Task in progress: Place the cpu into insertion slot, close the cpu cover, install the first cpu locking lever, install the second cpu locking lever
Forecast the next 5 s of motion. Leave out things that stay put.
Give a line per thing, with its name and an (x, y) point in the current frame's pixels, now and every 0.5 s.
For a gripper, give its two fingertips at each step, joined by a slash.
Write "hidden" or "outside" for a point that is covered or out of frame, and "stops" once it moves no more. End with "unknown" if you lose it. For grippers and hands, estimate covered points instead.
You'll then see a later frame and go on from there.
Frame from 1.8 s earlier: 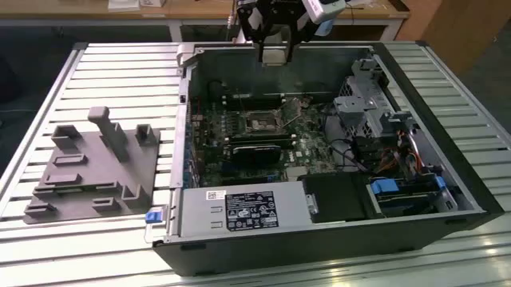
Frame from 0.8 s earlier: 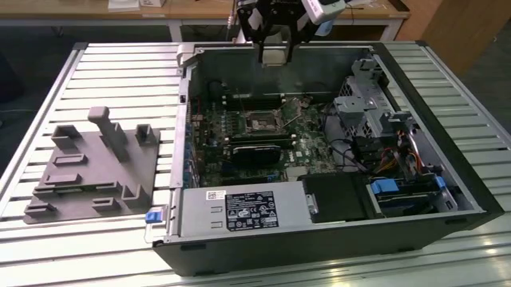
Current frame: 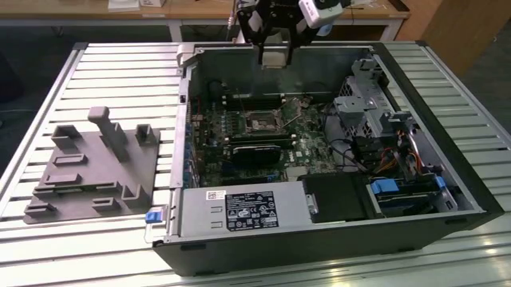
silver square CPU: (274, 59) (274, 60) (275, 63) (275, 66) (275, 68) (275, 71) (275, 74) (275, 76) (275, 79) (274, 82) (274, 84)
gripper: (284, 69)/(261, 68) (285, 70)/(262, 68) (286, 73)/(263, 69) (286, 76)/(264, 71) (286, 79)/(264, 73) (286, 83)/(265, 75) (286, 86)/(266, 77) (286, 89)/(267, 79) (285, 92)/(268, 81) (285, 94)/(269, 83) (285, 97)/(270, 85)

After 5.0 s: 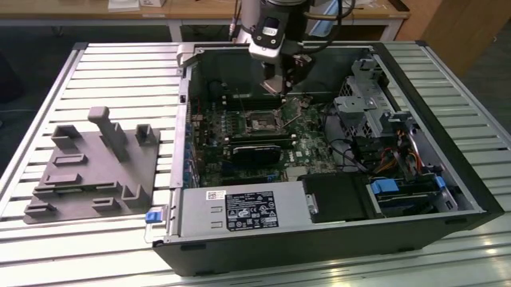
silver square CPU: (274, 84) (273, 88) (273, 91) (273, 93) (273, 95) (272, 98) (272, 100) (269, 103) (266, 106) (264, 109) (263, 111)
gripper: (285, 97)/(270, 85) (284, 100)/(271, 87) (283, 103)/(272, 89) (283, 106)/(273, 92) (282, 108)/(274, 94) (281, 111)/(275, 96) (280, 113)/(276, 99) (278, 116)/(275, 101) (273, 119)/(270, 104) (271, 122)/(269, 107) (270, 123)/(268, 108)

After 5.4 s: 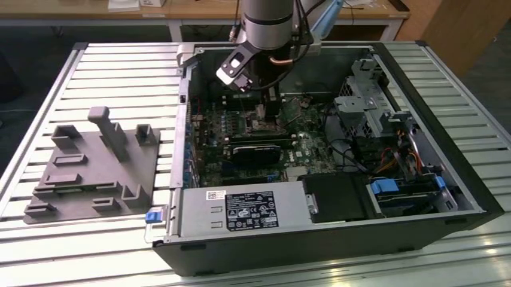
gripper: (269, 124)/(267, 110) (269, 126)/(266, 111) (268, 127)/(265, 113) (267, 129)/(264, 115) (266, 131)/(264, 117) stops

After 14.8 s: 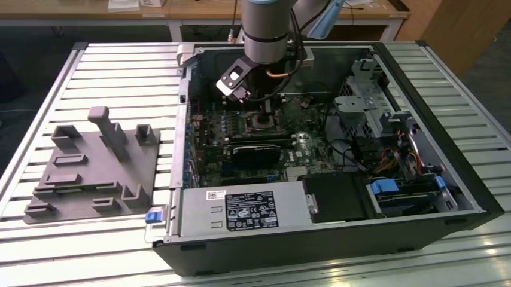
gripper: (263, 124)/(263, 124) (263, 125)/(263, 125) (263, 126)/(263, 125) (263, 126)/(263, 125) (264, 125)/(264, 125) (264, 122)/(264, 121) (264, 116)/(264, 116) (265, 111)/(265, 111) stops

